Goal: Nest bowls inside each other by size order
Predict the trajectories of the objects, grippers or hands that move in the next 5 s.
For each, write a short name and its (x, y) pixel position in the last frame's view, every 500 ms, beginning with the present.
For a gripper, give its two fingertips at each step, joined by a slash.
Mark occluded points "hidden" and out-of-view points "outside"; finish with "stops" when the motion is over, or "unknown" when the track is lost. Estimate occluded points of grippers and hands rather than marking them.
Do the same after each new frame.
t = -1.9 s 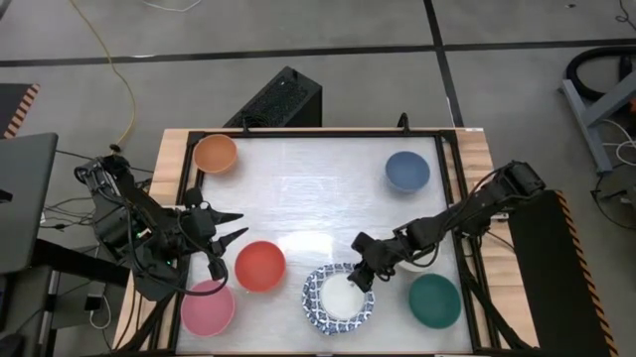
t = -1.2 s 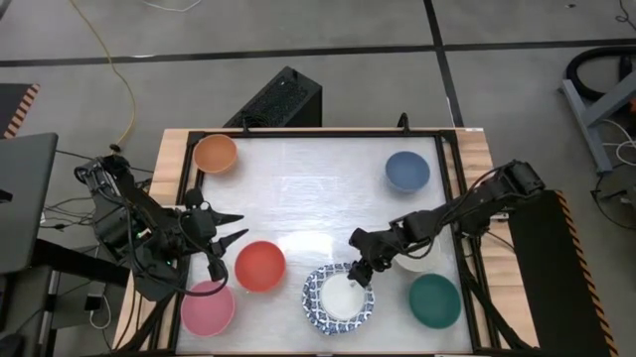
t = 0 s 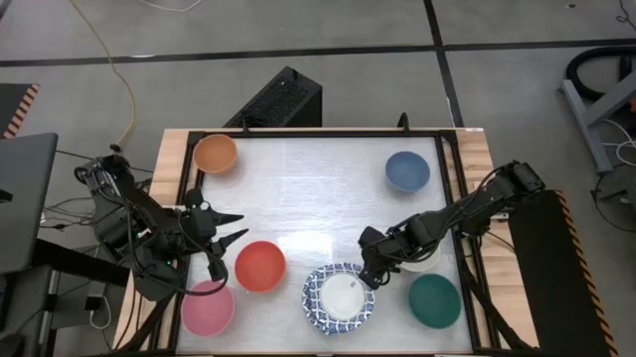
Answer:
robot's left gripper: (246, 218)/(250, 230) (246, 218)/(250, 230) (246, 218)/(250, 230) (246, 218)/(250, 230) (246, 218)/(250, 230) (246, 217)/(250, 228) (249, 217)/(253, 228) (237, 178)/(244, 185) (236, 170)/(243, 177) (228, 168)/(234, 174) (228, 163)/(234, 169)
robot's right gripper: (365, 272)/(372, 262) (364, 273)/(370, 263) (364, 271)/(370, 261) (363, 270)/(370, 260) (363, 271)/(370, 262) (360, 271)/(367, 262) (344, 260)/(352, 251) (340, 240)/(348, 233) (341, 237)/(350, 229) (342, 235)/(351, 227) (341, 230)/(350, 223)

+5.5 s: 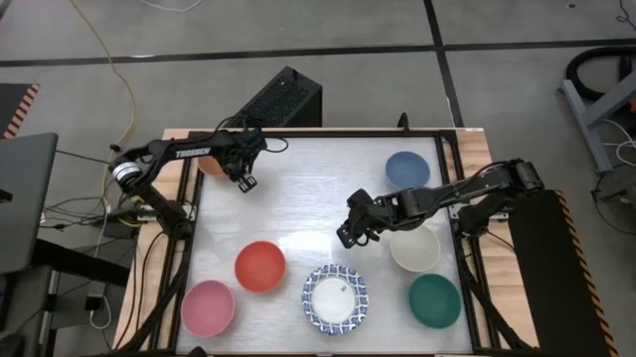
orange bowl: (217, 158) (218, 161) (238, 176) (261, 199) (281, 210) (288, 203) (289, 201) (292, 201) (296, 200) (299, 199) (306, 199)
robot's left gripper: (233, 175)/(234, 175) (231, 179)/(231, 179) (239, 203)/(239, 203) (251, 222)/(251, 222) (264, 216)/(264, 216) (272, 207)/(272, 207) (271, 207)/(271, 207) (274, 206)/(274, 206) (279, 205)/(279, 205) (281, 201)/(281, 201) (286, 198)/(286, 198)
robot's right gripper: (341, 227)/(350, 220) (345, 222)/(354, 217) (335, 211)/(344, 206) (325, 204)/(334, 201) (319, 179)/(328, 175) (314, 188)/(322, 183) (316, 185)/(324, 179) (315, 186)/(323, 180) (315, 185)/(323, 180) (315, 186)/(323, 180) (325, 188)/(333, 183)

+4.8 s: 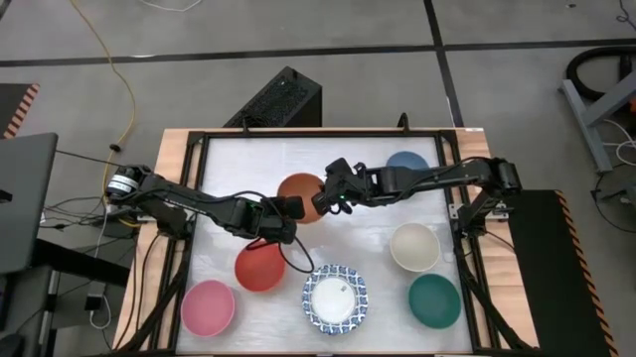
orange bowl: (302, 198) (311, 201) (320, 204) (321, 221) (322, 245) (330, 277) (334, 296) stops
robot's left gripper: (285, 197)/(285, 197) (293, 200)/(293, 200) (305, 208)/(299, 210) (298, 199)/(295, 212) (248, 186)/(250, 204) (244, 199)/(245, 216) (245, 207)/(246, 223) (240, 217)/(246, 231) (253, 231)/(257, 245) (244, 236)/(250, 246) (244, 244)/(250, 252)
robot's right gripper: (319, 186)/(327, 180) (331, 185)/(331, 185) (336, 190)/(336, 189) (339, 195)/(339, 195) (333, 234)/(334, 233) (345, 275)/(345, 275) (345, 278)/(349, 273) (347, 271)/(353, 262) stops

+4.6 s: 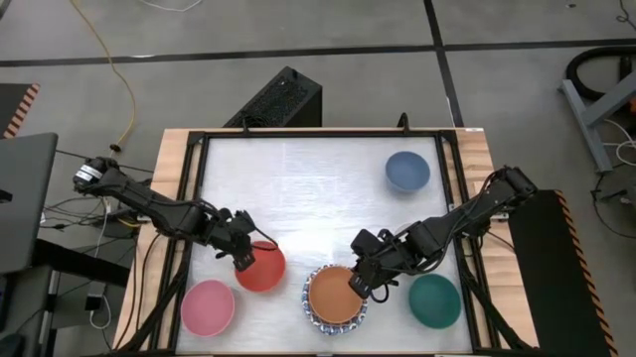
red bowl: (260, 266) (259, 265) (271, 240) (282, 214) (288, 190) (287, 165) (293, 166) (300, 164) (303, 163) (305, 171) (306, 201)
robot's left gripper: (245, 238)/(252, 248) (245, 245)/(249, 252) (256, 251)/(256, 251) (273, 207)/(273, 207) (267, 175)/(267, 175) (260, 151)/(260, 151) (274, 155)/(274, 155) (277, 146)/(277, 146) (281, 147)/(281, 147) (289, 150)/(292, 154) (267, 155)/(274, 167)
robot's right gripper: (351, 272)/(357, 263) (351, 272)/(357, 263) (360, 264)/(368, 256) (345, 233)/(354, 227) (326, 197)/(336, 190) (318, 169)/(328, 162) (312, 158)/(322, 150) (314, 156)/(324, 149) (321, 154)/(324, 153) (323, 160)/(323, 160) (316, 183)/(317, 183)

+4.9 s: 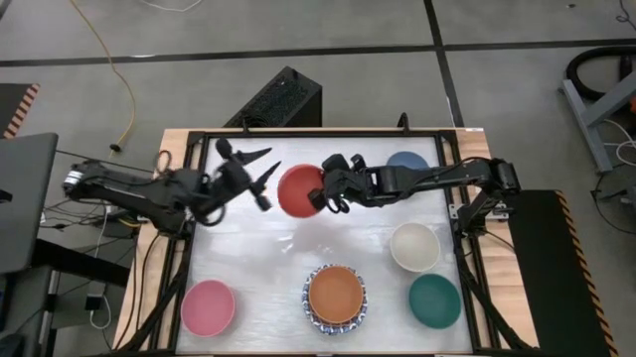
red bowl: (303, 191) (319, 239) (335, 288) (339, 295) stops
robot's left gripper: (271, 148)/(280, 159) (241, 193)/(237, 206) (252, 220)/(249, 231) (252, 231)/(248, 242) (251, 231)/(249, 241) (247, 240)/(244, 250) (243, 244)/(240, 254) (244, 244)/(242, 254) (246, 240)/(244, 250) (248, 237)/(246, 247) (250, 218)/(247, 228)
robot's right gripper: (319, 173)/(319, 173) (319, 233)/(319, 233) (342, 268)/(343, 268) (348, 272)/(349, 272) (349, 276)/(351, 273) (343, 282)/(348, 270) (343, 282)/(347, 271) (356, 282)/(357, 277) (374, 258)/(375, 257) (362, 274)/(362, 272) (400, 217)/(400, 216)

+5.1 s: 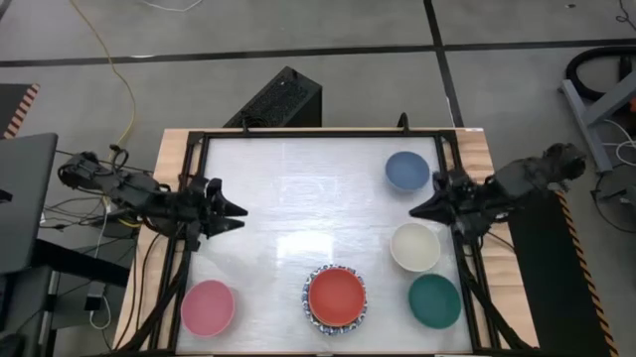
pink bowl: (208, 308) (208, 308) (208, 308) (208, 308) (208, 308) (208, 308) (208, 308) (212, 307) (222, 303) (240, 280) (264, 245)
robot's left gripper: (249, 213)/(246, 223) (249, 210)/(247, 218) (248, 215)/(247, 223) (243, 230)/(244, 239) (238, 246)/(238, 254) (219, 250)/(220, 260) (212, 262)/(211, 281) (209, 271)/(208, 288) (211, 285)/(211, 286) (240, 258)/(240, 258) (257, 238)/(257, 238)
robot's right gripper: (401, 221)/(400, 220) (382, 252)/(382, 252) (356, 281)/(356, 280) (353, 279)/(353, 279) (351, 273)/(351, 273) (351, 274)/(351, 274) (350, 275)/(351, 274) (350, 274)/(350, 274) (350, 281)/(349, 280) (387, 221)/(386, 221) (431, 209)/(431, 208)

